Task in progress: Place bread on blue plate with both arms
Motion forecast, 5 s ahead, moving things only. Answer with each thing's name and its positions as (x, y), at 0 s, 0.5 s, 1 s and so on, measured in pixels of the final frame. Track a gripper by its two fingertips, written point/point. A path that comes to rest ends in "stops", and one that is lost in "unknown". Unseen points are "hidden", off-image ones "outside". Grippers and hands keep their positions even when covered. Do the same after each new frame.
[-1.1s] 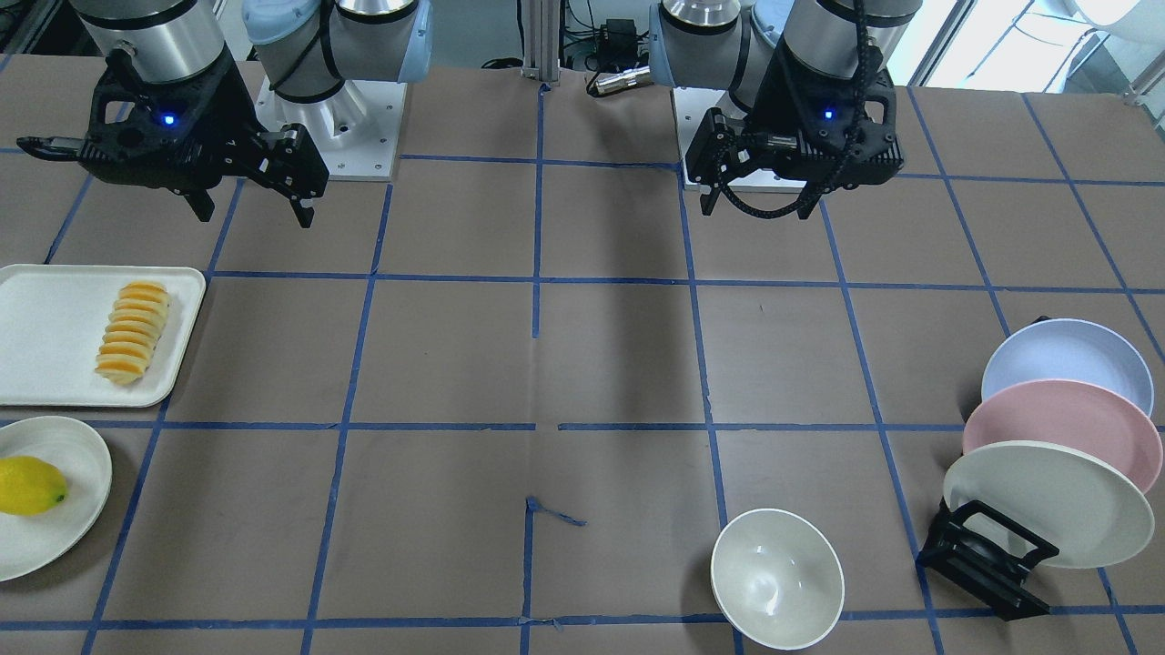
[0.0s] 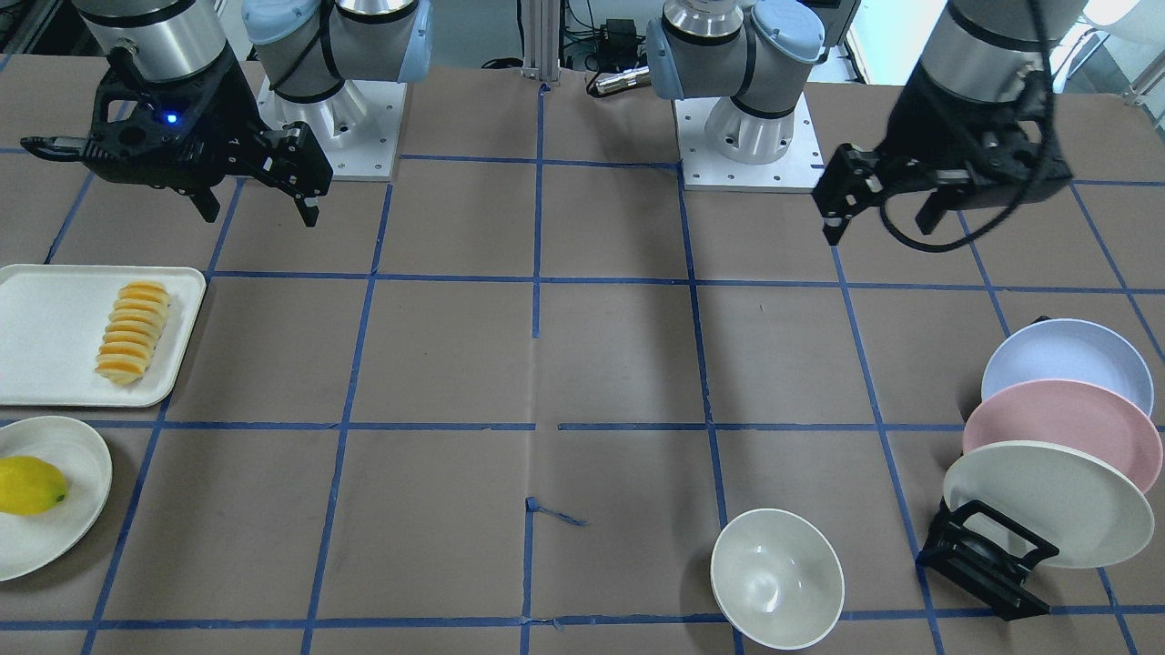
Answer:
ridged yellow bread loaf: (133, 331) (133, 331) (133, 331) (133, 331) (133, 331) (133, 331) (126, 328) (109, 322) (92, 315) (114, 316) (196, 327)
blue plate: (1067, 377) (1067, 377) (1067, 377) (1067, 377) (1067, 377) (1074, 375) (1051, 360) (982, 330) (914, 300) (823, 306) (697, 367)
robot's left gripper: (921, 229)/(837, 240) (1098, 218)/(1042, 253) (1142, 266)/(1104, 307) (1148, 306)/(1120, 356) (1120, 318)/(1099, 359) (1107, 338)/(1104, 345) (1125, 328)/(1125, 328) (1099, 265)/(1099, 265) (1032, 250)/(1032, 250) (889, 276)/(889, 276) (742, 353)/(742, 353)
robot's right gripper: (311, 222)/(221, 217) (270, 259)/(186, 246) (177, 296)/(99, 283) (152, 313)/(78, 304) (154, 318)/(85, 312) (154, 327)/(86, 322) (157, 336)/(91, 330) (161, 339)/(104, 334) (124, 327)/(104, 325) (79, 319)/(62, 318) (146, 337)/(134, 337)

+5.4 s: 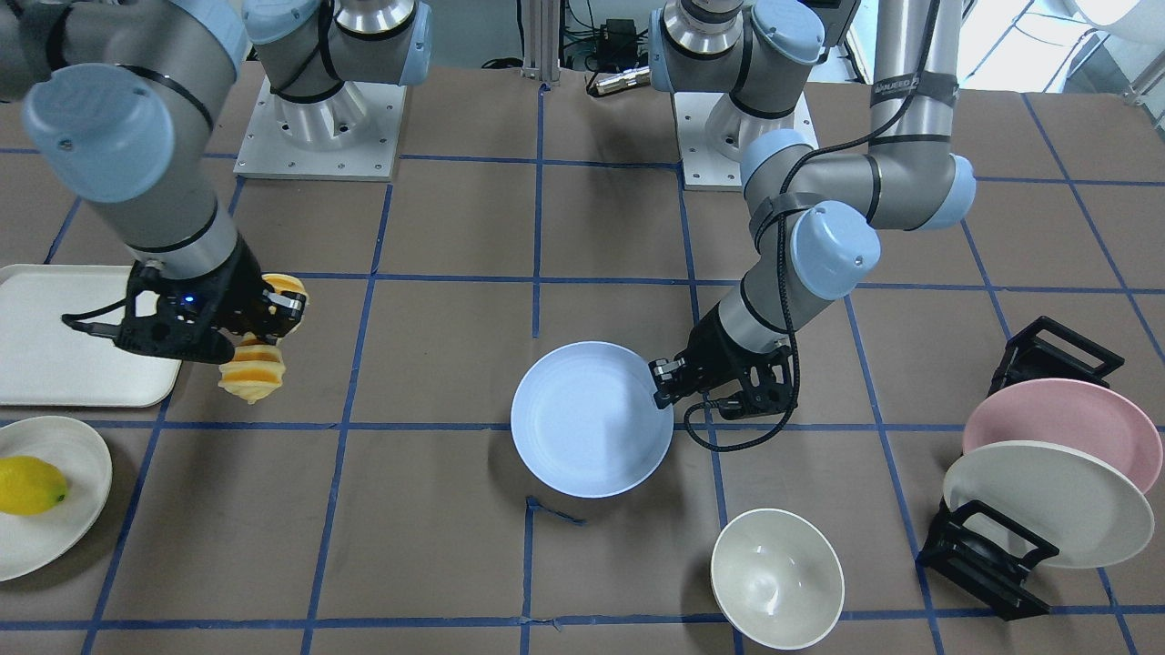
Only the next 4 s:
ridged yellow bread loaf: (264, 337) (379, 363) (454, 389) (502, 415) (543, 438) (536, 430) stops
blue plate: (592, 418) (558, 433) (544, 439) stops
robot's left gripper: (659, 401)/(659, 401) (610, 417)/(610, 417) (635, 421)/(614, 425) (699, 413)/(643, 428) (780, 349)/(709, 367) (817, 282)/(732, 284) (824, 259)/(738, 263) stops
robot's right gripper: (275, 342)/(264, 341) (391, 361)/(381, 360) (461, 388)/(451, 387) (521, 420)/(512, 419) (551, 432)/(542, 431) (553, 420)/(530, 418) (573, 416)/(509, 409) (527, 394)/(453, 382) (429, 312)/(344, 301)

